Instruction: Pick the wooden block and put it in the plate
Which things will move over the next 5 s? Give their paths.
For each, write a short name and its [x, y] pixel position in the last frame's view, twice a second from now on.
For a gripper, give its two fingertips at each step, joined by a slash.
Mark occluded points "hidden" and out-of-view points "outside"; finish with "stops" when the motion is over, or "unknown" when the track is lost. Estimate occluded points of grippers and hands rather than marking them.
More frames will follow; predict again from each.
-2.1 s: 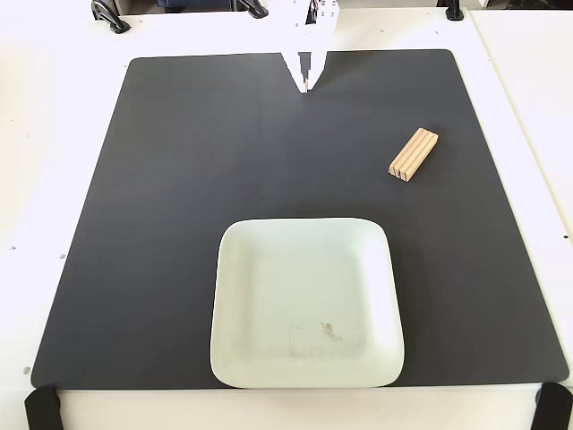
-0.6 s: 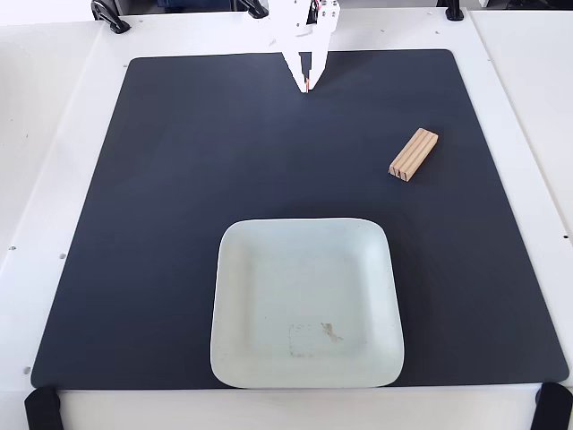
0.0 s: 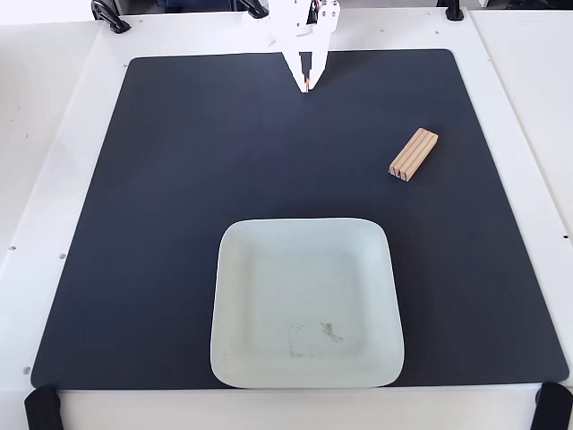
wooden block: [414, 154] [414, 154] [414, 154] [414, 154] [414, 154] [414, 154] [414, 154] [416, 156] [414, 156] [415, 148] [415, 107]
white gripper: [304, 91]/[310, 89] [318, 37]/[323, 34] [372, 72]/[379, 70] [389, 110]/[423, 114] [394, 137]/[429, 143] [396, 141]/[430, 149] [401, 145]/[435, 154] [403, 150]/[436, 158] [399, 152]/[430, 160] [401, 144]/[430, 151] [398, 109]/[432, 106]

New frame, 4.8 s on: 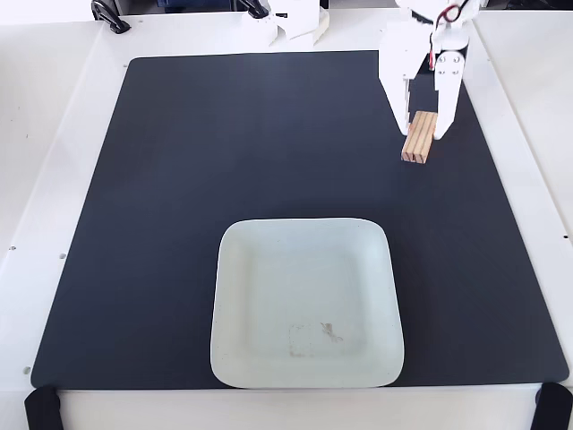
wooden block: [420, 137] [388, 81] [299, 124] [288, 228] [296, 248] [322, 316] stops
white gripper: [406, 134]/[437, 139] [369, 89]/[406, 80] [282, 135]/[321, 132] [267, 233]/[314, 236] [268, 236]/[333, 231] [271, 229]/[400, 192] [294, 178]/[379, 152] [318, 126]/[358, 112] [338, 73]/[344, 69] [322, 88]/[327, 85] [288, 93]/[294, 91]

